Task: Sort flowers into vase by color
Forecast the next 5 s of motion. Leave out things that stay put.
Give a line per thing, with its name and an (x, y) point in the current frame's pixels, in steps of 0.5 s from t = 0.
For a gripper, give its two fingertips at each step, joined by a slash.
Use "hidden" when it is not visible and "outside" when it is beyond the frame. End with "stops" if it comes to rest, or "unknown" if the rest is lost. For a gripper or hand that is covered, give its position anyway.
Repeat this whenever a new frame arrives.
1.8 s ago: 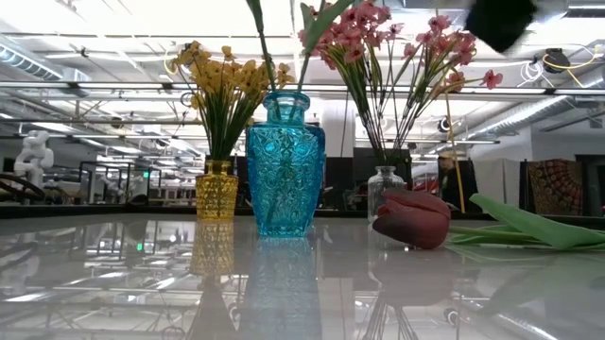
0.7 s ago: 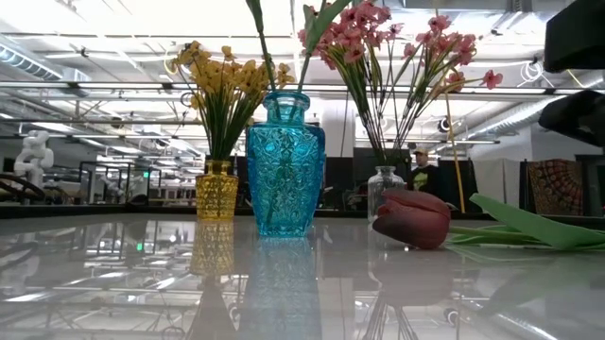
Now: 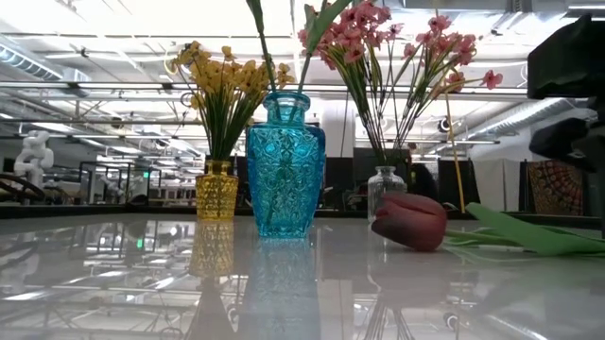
red tulip with green stem: (495, 230) hidden hidden (274, 228) (274, 228) (274, 228) (274, 228) (271, 228) (263, 127) hidden hidden
robot's right gripper: outside outside outside outside (432, 135)/(429, 140) (417, 223)/(409, 230) (395, 227)/(390, 227) (386, 242)/(385, 241) (383, 176)/(383, 176) outside outside

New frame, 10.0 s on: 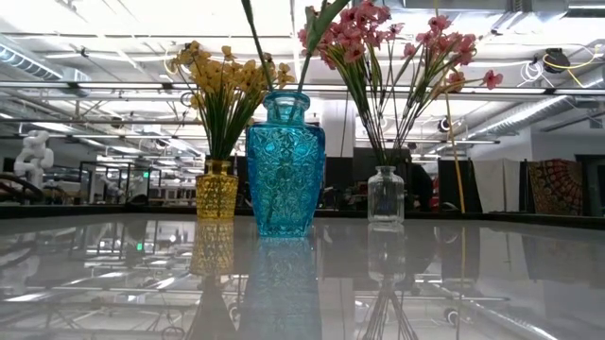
red tulip with green stem: hidden (320, 13) (317, 18) (311, 23) (302, 30) (295, 40) (290, 46) (288, 49) (288, 51) (288, 56) (289, 59)
robot's right gripper: outside outside outside outside outside outside outside outside outside outside (287, 7)/(288, 19)

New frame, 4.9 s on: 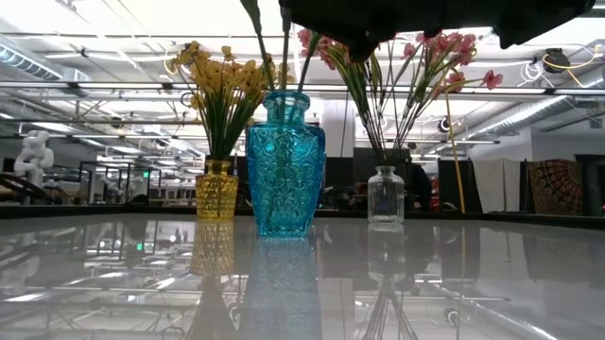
red tulip with green stem: (285, 60) (302, 54) stops
robot's left gripper: outside outside outside (150, 60)/(149, 59) (170, 93)/(170, 93) (158, 109)/(158, 109) (147, 117)/(146, 117) (152, 124)/(152, 124) (147, 116)/(147, 116) (142, 95)/(142, 95) (142, 89)/(142, 89)
robot's right gripper: (283, 0)/(284, 11) (332, 21)/(326, 42) outside/(435, 16) (495, 40)/(493, 41) (510, 80)/(509, 80) (509, 88)/(509, 88) (512, 87)/(512, 87) (513, 94)/(513, 94) (516, 79)/(516, 79) (521, 54)/(521, 54) (505, 62)/(505, 62)

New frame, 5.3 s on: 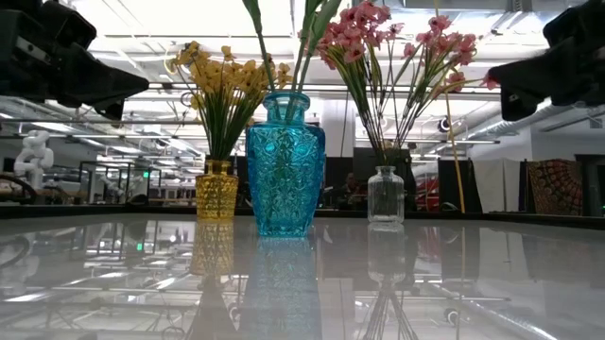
robot's left gripper: (143, 90)/(143, 90) (146, 91)/(146, 91) (154, 97)/(154, 97) (157, 100)/(157, 100) (153, 97)/(153, 97) (157, 88)/(157, 88) (162, 99)/(162, 99) stops
robot's right gripper: (491, 74)/(491, 74) (482, 82)/(482, 82) stops

